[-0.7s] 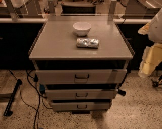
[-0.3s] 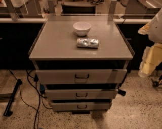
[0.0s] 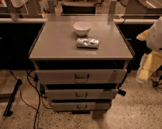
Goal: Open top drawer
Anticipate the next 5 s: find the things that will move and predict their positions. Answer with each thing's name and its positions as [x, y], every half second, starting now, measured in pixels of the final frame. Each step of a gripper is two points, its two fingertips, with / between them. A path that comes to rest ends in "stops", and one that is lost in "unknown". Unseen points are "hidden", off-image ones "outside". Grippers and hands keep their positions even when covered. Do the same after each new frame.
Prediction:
robot gripper: [137, 38]/[140, 81] [128, 53]/[130, 93] [124, 61]/[125, 98] [121, 65]/[120, 99] [117, 66]/[114, 99] [114, 67]/[109, 98] [112, 67]/[107, 97] [111, 66]/[106, 95] [109, 64]/[106, 92] [108, 63]/[106, 90] [106, 64]/[105, 90]

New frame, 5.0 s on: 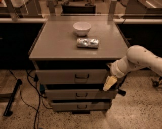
gray drawer with black handle: [81, 76] [81, 77] [81, 77] [81, 78] [81, 79] [81, 80] [81, 82] [82, 83] [82, 84] [82, 85] [82, 87]
robot gripper: [106, 64]/[105, 90] [105, 66]/[103, 87] [104, 68]/[102, 83] [103, 69]/[102, 81] [103, 71]/[102, 81] [102, 73]/[102, 81] [103, 74]/[102, 83] [103, 76]/[102, 84] [104, 78]/[103, 86] [104, 80]/[103, 87] [104, 83]/[105, 90]

